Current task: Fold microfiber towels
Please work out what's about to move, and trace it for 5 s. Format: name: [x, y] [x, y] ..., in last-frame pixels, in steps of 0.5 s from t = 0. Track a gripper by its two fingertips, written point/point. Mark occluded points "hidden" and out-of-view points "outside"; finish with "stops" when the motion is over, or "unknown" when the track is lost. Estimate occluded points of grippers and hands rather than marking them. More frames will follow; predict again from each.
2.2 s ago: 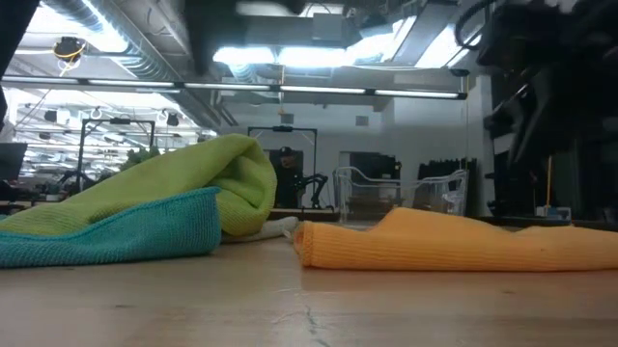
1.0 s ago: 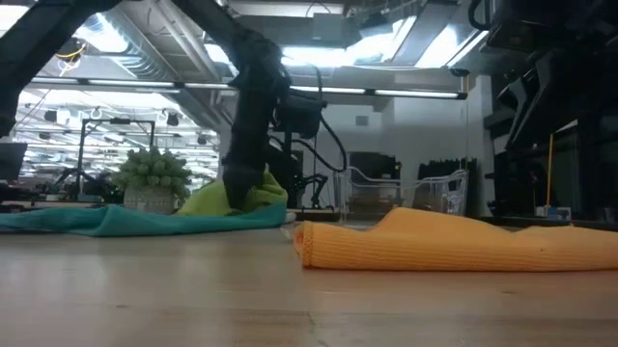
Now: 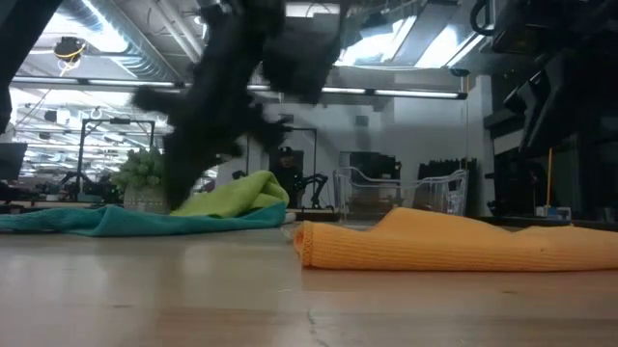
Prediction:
orange microfiber towel: [465, 243] [465, 243] [465, 243] [463, 244] [450, 251] [425, 260] [425, 260] [420, 260] [394, 261] [365, 262] [367, 262]
robot's left gripper: [164, 209]/[164, 209] [96, 206]/[96, 206] [158, 141]/[158, 141] [240, 94]/[240, 94] [246, 90]/[246, 90] stops
robot's right gripper: [532, 161]/[523, 164] [532, 161]/[523, 164] [521, 158]/[514, 161] [464, 171]/[457, 175] [404, 264]/[394, 261] [419, 188]/[403, 190] [500, 219]/[485, 221] [547, 249]/[543, 244] [456, 243]/[455, 238] [362, 213]/[361, 210] [381, 224]/[373, 224]

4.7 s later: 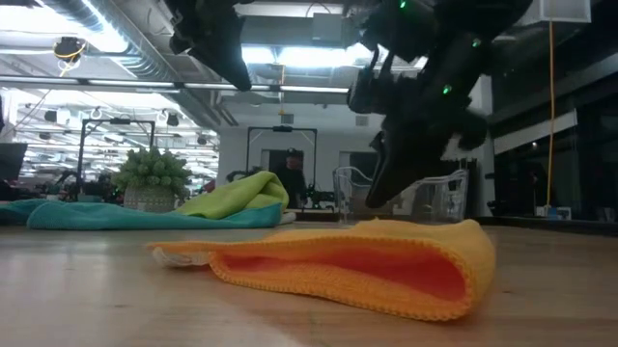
orange microfiber towel: [365, 262] [368, 262] [479, 257] [510, 252] [544, 254] [566, 256] stops
robot's left gripper: [248, 89]/[248, 89] [249, 89]/[249, 89] [249, 88]/[249, 88] [249, 88]/[249, 88] [249, 88]/[249, 88] [250, 88]/[250, 88] [250, 88]/[250, 88] [252, 89]/[252, 89] [251, 111]/[251, 111] [266, 82]/[266, 82] outside
robot's right gripper: [373, 213]/[370, 213] [414, 267]/[404, 264] [513, 271]/[499, 270] [514, 227]/[499, 228] [603, 288]/[573, 286] outside outside outside outside outside outside

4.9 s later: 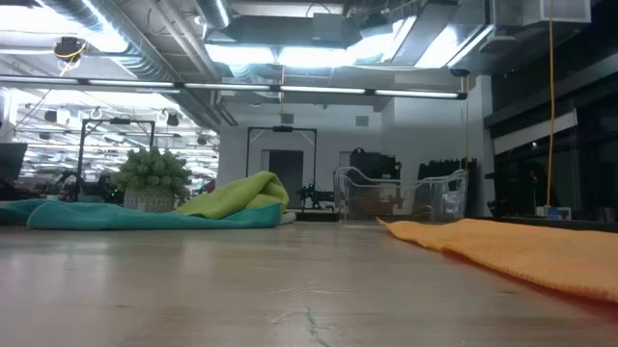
orange microfiber towel: [570, 256] [570, 256] [570, 256] [570, 254] [557, 252] [543, 249] [541, 251] [541, 254] [541, 257] [541, 260] [543, 262]
robot's left gripper: outside [415, 3]/outside [451, 41]/[462, 13] [464, 92]/[480, 67] [494, 62]/[515, 23] [495, 84]/[516, 49] [520, 206]/[555, 204] [512, 248]/[545, 258] [527, 279]/[570, 299] [555, 245]/[610, 265] [549, 283]/[603, 316]

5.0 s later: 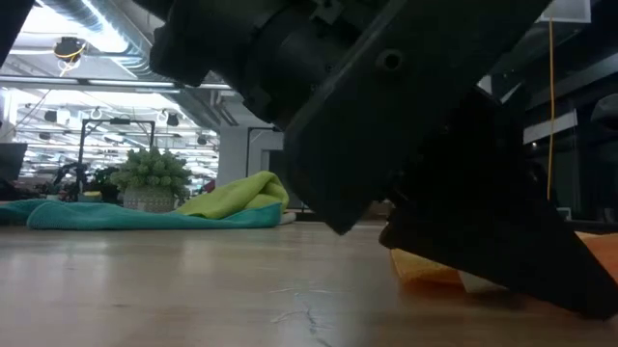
orange microfiber towel: [543, 262] [531, 256] [484, 159] [437, 109] [391, 115] [359, 127] [366, 159] [345, 188] [330, 198] [323, 211] [317, 226]
robot's left gripper: [549, 283]/[603, 316] [537, 268]/[537, 268] outside outside outside outside [360, 51]/[360, 51] [299, 123]/[299, 123] [252, 159]/[252, 159] [249, 164]/[247, 164] [228, 168]/[218, 166]
robot's right gripper: outside outside [575, 62]/[573, 62] outside outside outside [439, 75]/[439, 75] [385, 137]/[385, 137] [338, 166]/[339, 167] [341, 165]/[343, 171] [377, 170]/[375, 178]

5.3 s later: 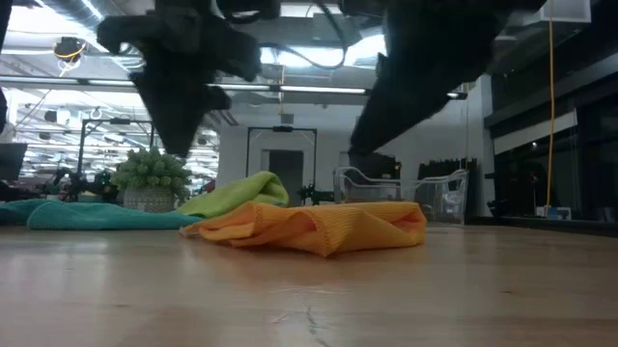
orange microfiber towel: [315, 227] [315, 227] [315, 227] [315, 227] [315, 227] [315, 227] [315, 227] [316, 224] [319, 206] [321, 216] [321, 223]
robot's left gripper: [176, 155]/[166, 152] [118, 67]/[107, 59] outside outside [209, 12]/[204, 6] [204, 35]/[198, 30] stops
robot's right gripper: [356, 160]/[356, 165] [329, 145]/[330, 149] [298, 139]/[303, 144] [297, 138]/[302, 145] [281, 200]/[281, 189] [260, 209]/[263, 199] [254, 221]/[260, 208] [260, 192]/[260, 191] [307, 150]/[307, 150] [332, 148]/[319, 156] [286, 206]/[295, 204]

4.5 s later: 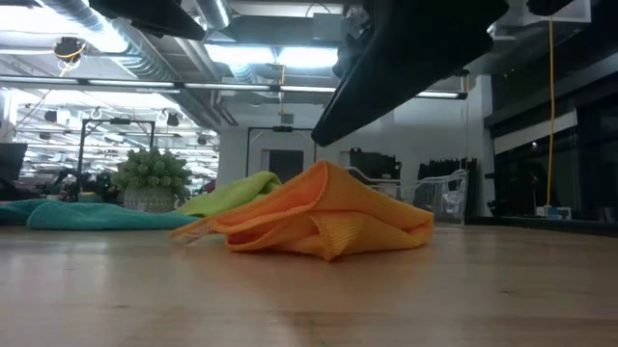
orange microfiber towel: [321, 217] [321, 223] [321, 228] [321, 227] [321, 227] [319, 227] [312, 227] [286, 230] [254, 232] [222, 235] [278, 205]
robot's right gripper: [331, 146]/[319, 154] [283, 213]/[292, 210] [301, 252]/[308, 248] [285, 129]/[292, 132] [331, 179]/[339, 176] [353, 220]/[362, 221] [362, 240]/[368, 245] [344, 240]/[349, 250] [328, 259]/[333, 270] [297, 210]/[297, 210] [333, 98]/[333, 98]

